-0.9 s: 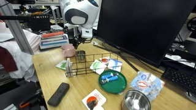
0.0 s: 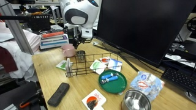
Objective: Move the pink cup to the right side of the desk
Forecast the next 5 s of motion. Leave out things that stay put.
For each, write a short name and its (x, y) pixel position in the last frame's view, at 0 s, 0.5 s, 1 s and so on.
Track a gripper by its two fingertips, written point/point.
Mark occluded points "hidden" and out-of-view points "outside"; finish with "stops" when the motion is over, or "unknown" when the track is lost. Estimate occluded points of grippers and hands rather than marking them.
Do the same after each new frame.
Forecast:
pink cup: (69, 50) (69, 50) (69, 50) (69, 50) (69, 50) (69, 50) (69, 50) (70, 49) (71, 47) (71, 42) (72, 37)
metal spoon: (64, 49) (64, 49) (64, 49) (64, 49) (64, 49) (64, 49) (64, 49) (65, 48) (67, 48) (68, 43) (68, 38)
small white piece: hidden hidden hidden hidden hidden hidden hidden hidden (71, 47) (72, 42) (72, 37)
gripper: (76, 49)/(83, 44) (76, 49)/(83, 44) (75, 47)/(80, 41) (73, 45)/(75, 39) (72, 44)/(71, 38) (73, 47)/(72, 41) (73, 48)/(72, 44) (73, 46)/(73, 45) (70, 42)/(70, 42) (67, 38)/(67, 37) (68, 33)/(68, 33)

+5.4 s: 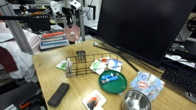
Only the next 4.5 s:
pink cup: (72, 34) (80, 37) (88, 50) (73, 66) (72, 74) (78, 77) (85, 79) (86, 79) (88, 78) (88, 78)
metal spoon: (68, 35) (75, 39) (82, 50) (64, 63) (66, 70) (72, 74) (81, 76) (82, 77) (83, 77) (84, 77)
small white piece: (72, 34) (81, 38) (90, 50) (77, 65) (78, 73) (83, 77) (90, 78) (92, 79) (93, 78) (93, 77)
gripper: (71, 28)/(71, 27) (79, 31)/(78, 30) (89, 42)/(89, 41) (80, 58)/(80, 57) (79, 69)/(80, 68) (93, 68)/(93, 67) (96, 72)/(96, 72) (94, 73)/(96, 73) (94, 66)/(102, 62) (91, 59)/(103, 53)

